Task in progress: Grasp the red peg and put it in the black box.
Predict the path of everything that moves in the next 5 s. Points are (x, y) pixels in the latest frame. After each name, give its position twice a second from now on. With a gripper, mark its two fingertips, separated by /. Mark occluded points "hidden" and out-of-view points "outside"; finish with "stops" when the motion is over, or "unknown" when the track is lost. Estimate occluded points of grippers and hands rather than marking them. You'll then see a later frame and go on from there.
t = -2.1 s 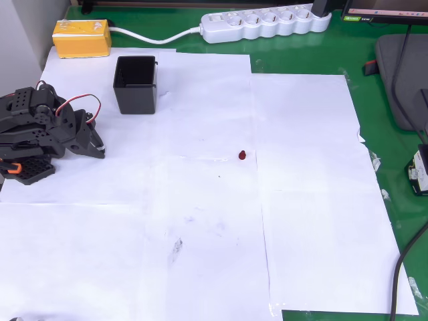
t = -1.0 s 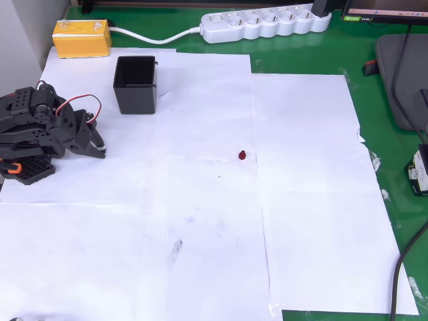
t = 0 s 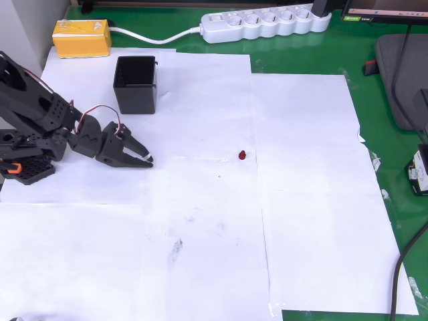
black robot gripper: (152, 165)/(152, 160) (154, 159)/(154, 152) (164, 159)/(164, 145) (174, 159)/(173, 138) (185, 158)/(184, 134) (193, 160)/(191, 134) (200, 164)/(198, 137) (219, 166)/(217, 138) (235, 166)/(232, 138) (243, 164)/(239, 136) (245, 162)/(241, 135)

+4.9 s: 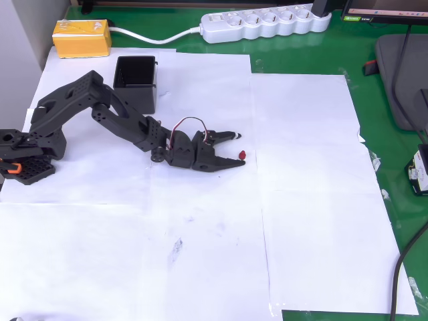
red peg: (242, 155) (242, 155) (242, 155) (242, 155) (243, 156) (243, 156) (244, 150) (210, 95) (172, 75) (133, 64) (134, 78)
black robot gripper: (245, 162)/(241, 135) (245, 162)/(241, 136) (246, 162)/(244, 144) (246, 162)/(245, 149) (246, 162)/(245, 154) (246, 162)/(245, 154) (247, 157)/(247, 148) (211, 104)/(212, 94) (171, 84)/(173, 75) (130, 73)/(134, 66) (132, 77)/(135, 67)

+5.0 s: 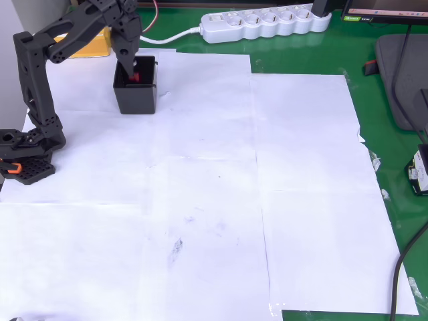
black robot gripper: (132, 77)/(135, 67) (131, 78)/(135, 69) (131, 79)/(134, 71) (132, 116)/(135, 109) (109, 153)/(110, 147) (104, 160)/(105, 155) stops

